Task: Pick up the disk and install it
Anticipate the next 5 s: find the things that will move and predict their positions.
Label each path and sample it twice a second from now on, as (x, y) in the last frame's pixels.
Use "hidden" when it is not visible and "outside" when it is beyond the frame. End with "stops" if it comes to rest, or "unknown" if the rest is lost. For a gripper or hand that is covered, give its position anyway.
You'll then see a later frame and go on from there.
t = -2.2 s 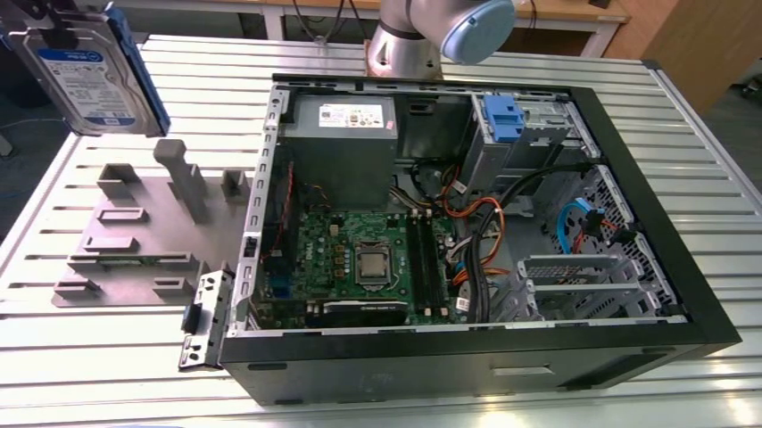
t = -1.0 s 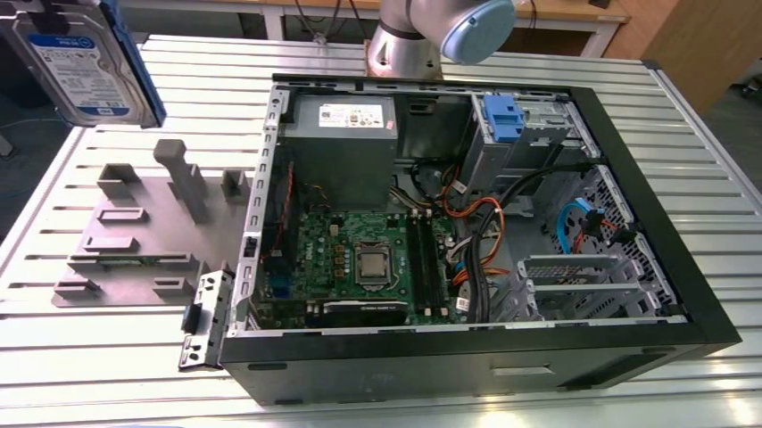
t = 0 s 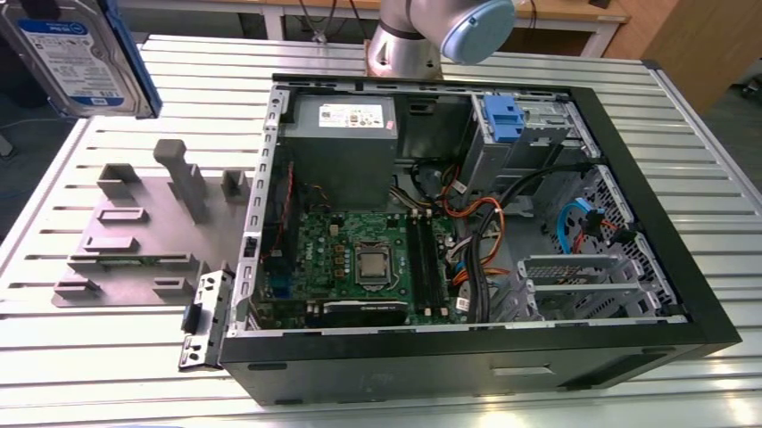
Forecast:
hard disk in blue caddy: (79, 52) (76, 47) (74, 45) (73, 42) (71, 40) (70, 38) (70, 36) stops

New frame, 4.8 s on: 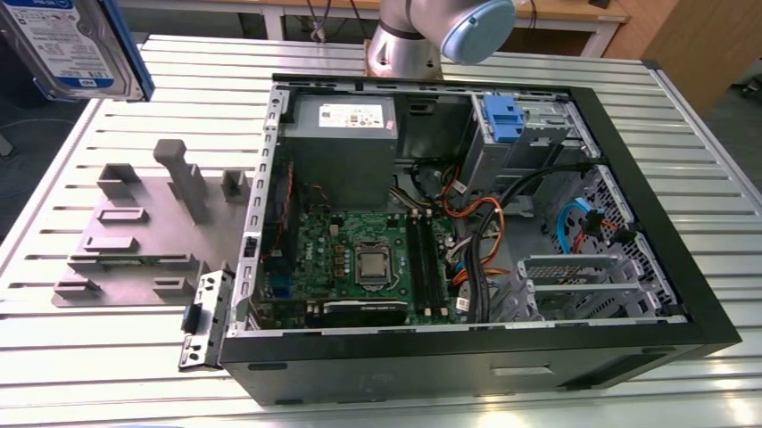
hard disk in blue caddy: (67, 31) (67, 30) (66, 29) (65, 27) (65, 26) (69, 25) (78, 25) (87, 25) (93, 24) stops

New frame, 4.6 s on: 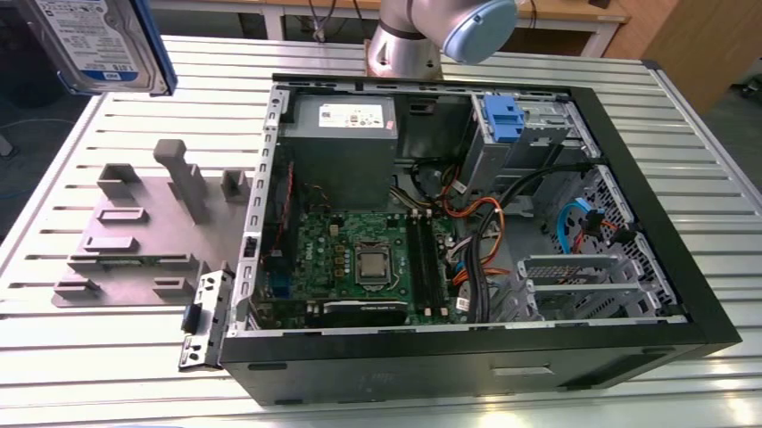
hard disk in blue caddy: (93, 23) (94, 22) (96, 21) (102, 20) (111, 20) (119, 21) (127, 21) (136, 21) stops

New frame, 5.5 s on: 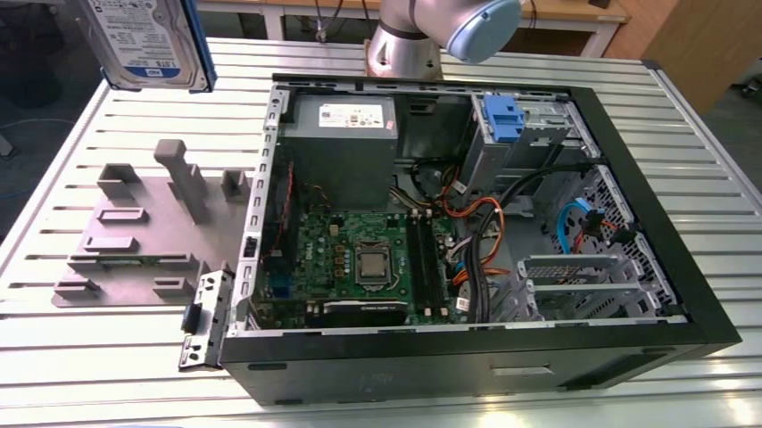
hard disk in blue caddy: (139, 18) (141, 18) (143, 18) (146, 18) (149, 18) (151, 18) (153, 18) (155, 18) (159, 18) (166, 18) (172, 17)

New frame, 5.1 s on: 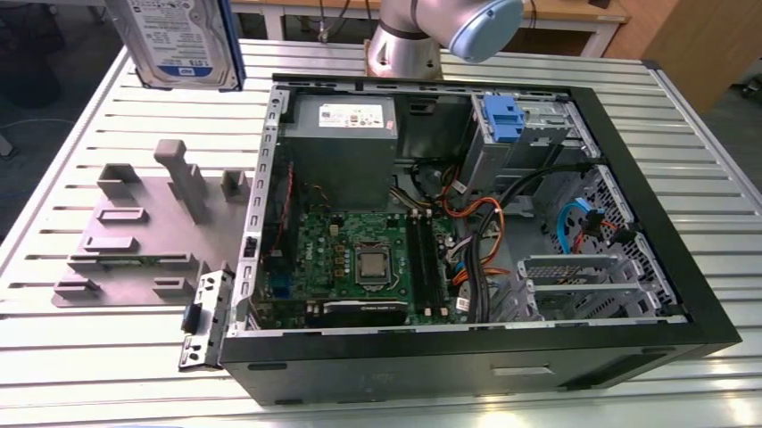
hard disk in blue caddy: (174, 17) (177, 17) (180, 17) (184, 17) (188, 17) (192, 17) (192, 17) (194, 17) (199, 17) (207, 17) (213, 17)

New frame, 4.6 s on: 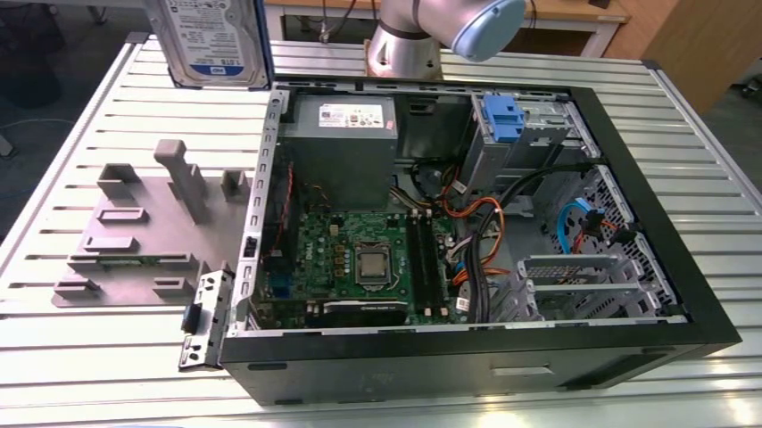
hard disk in blue caddy: (208, 17) (214, 17) (221, 17) (228, 17) (236, 17) (244, 17) (251, 17) (256, 17) (261, 17) (267, 17) (273, 17)

